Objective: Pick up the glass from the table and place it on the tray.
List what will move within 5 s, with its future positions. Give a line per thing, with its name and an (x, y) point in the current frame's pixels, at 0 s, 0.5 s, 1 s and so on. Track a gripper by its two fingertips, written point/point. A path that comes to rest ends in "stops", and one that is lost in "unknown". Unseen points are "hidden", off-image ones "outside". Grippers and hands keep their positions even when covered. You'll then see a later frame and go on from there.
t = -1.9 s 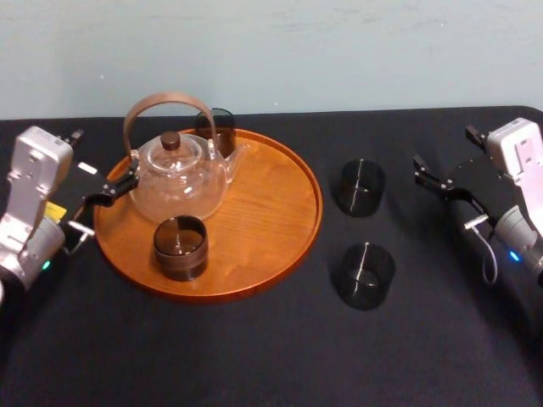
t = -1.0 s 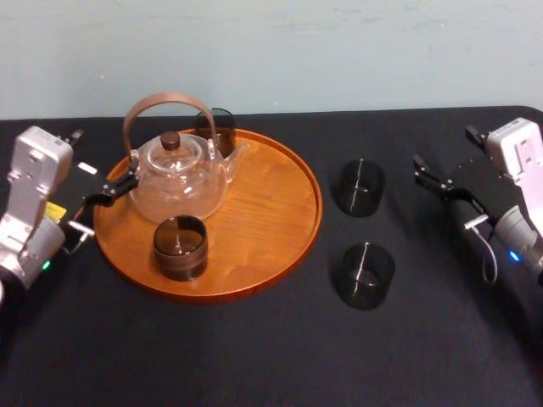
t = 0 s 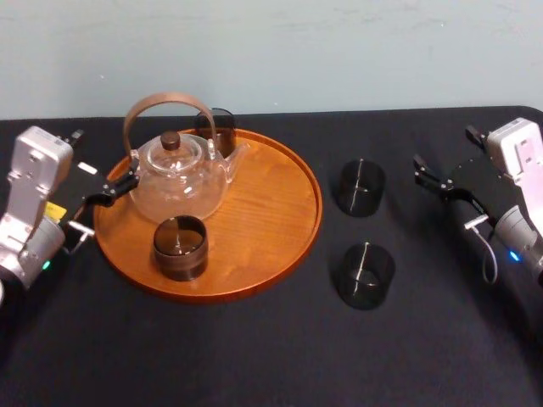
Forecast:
robot's right gripper: (419, 161)/(468, 136) (418, 162)/(466, 136) (415, 170)/(459, 140) (424, 184)/(468, 152) (408, 217)/(449, 182) (362, 242)/(399, 204) (348, 238)/(385, 197) (324, 276)/(357, 232) (340, 278)/(375, 237) (341, 274)/(377, 232) (340, 291)/(375, 250)

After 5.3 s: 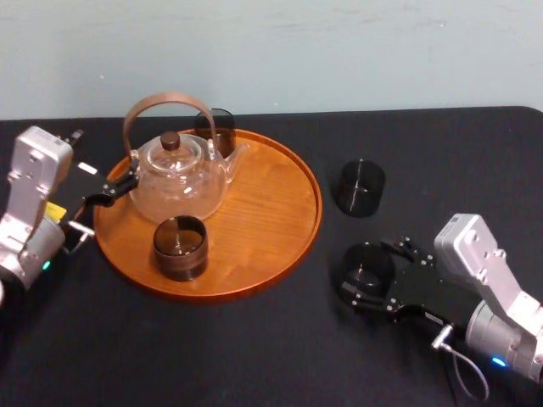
smoky dark glass cup: (367, 276) (367, 276) (367, 276) (366, 276) (366, 276) (366, 272) (366, 269) (366, 268) (366, 265) (358, 249) (343, 231)
robot's right gripper: (348, 288)/(384, 248) (351, 283)/(388, 243) (357, 293)/(394, 255) (357, 300)/(394, 263) (353, 302)/(389, 267) (350, 290)/(386, 255) (343, 284)/(378, 250) (343, 281)/(376, 251) (343, 279)/(376, 249) (337, 263)/(369, 230) (323, 239)/(355, 206)

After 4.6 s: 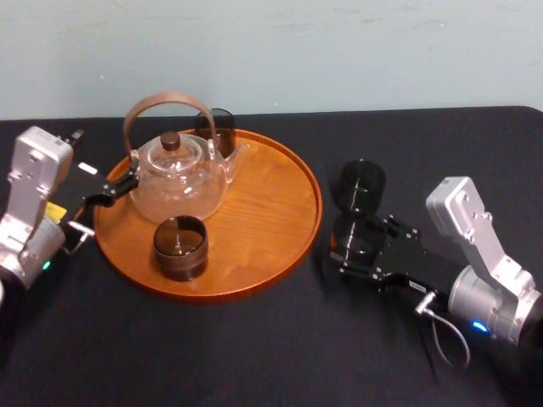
smoky dark glass cup: (356, 246) (340, 227) (324, 208) (305, 211) (285, 215) (268, 219) (262, 223) (262, 228) (261, 232) stops
robot's right gripper: (335, 258)/(367, 226) (319, 236)/(351, 203) (302, 223)/(333, 191) (285, 227)/(315, 195) (266, 232)/(294, 199) (247, 235)/(275, 201) (243, 240)/(270, 206) (243, 242)/(270, 207) (242, 244)/(271, 207) (256, 262)/(285, 225) (276, 263)/(306, 222)

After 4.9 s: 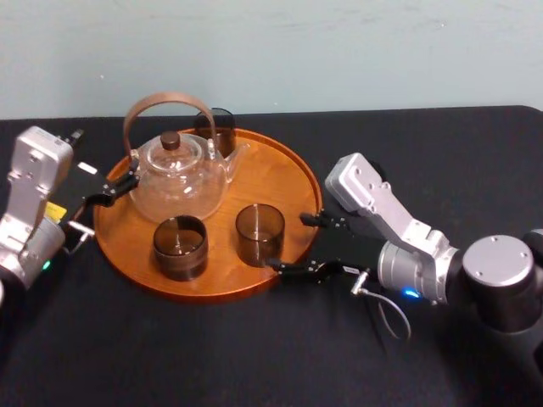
robot's right gripper: (273, 264)/(303, 224) (292, 269)/(323, 228) (314, 286)/(348, 247) (347, 271)/(384, 237) (383, 242)/(422, 214) (388, 227)/(427, 201) (369, 214)/(406, 187) (361, 208)/(396, 182) (351, 197)/(386, 170) (342, 192)/(376, 167) (342, 190)/(373, 167)

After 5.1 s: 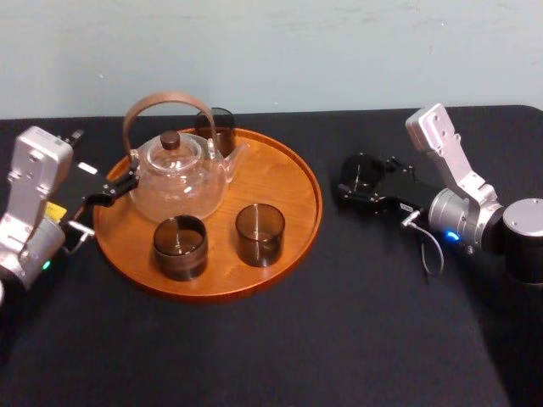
smoky dark glass cup: (361, 181) (352, 170) (336, 156) (307, 146) (283, 152) (272, 165) (264, 175) stops
robot's right gripper: (343, 190)/(373, 167) (338, 186)/(368, 162) (318, 164)/(347, 138) (288, 154)/(317, 127) (261, 162)/(289, 134) (248, 178)/(274, 150) (248, 188)/(273, 160) (249, 191)/(276, 162) (250, 197)/(277, 166) (256, 205)/(284, 174) (268, 202)/(297, 169)

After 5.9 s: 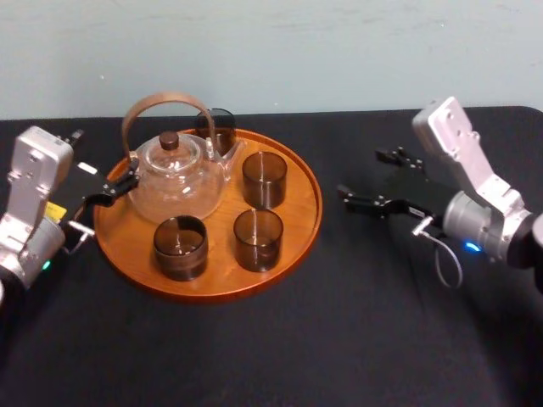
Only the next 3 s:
robot's right gripper: (342, 191)/(379, 159) (367, 189)/(407, 161) (366, 189)/(406, 160) (365, 190)/(405, 160) (365, 190)/(405, 160) (369, 187)/(409, 158) (412, 164)/(459, 138)

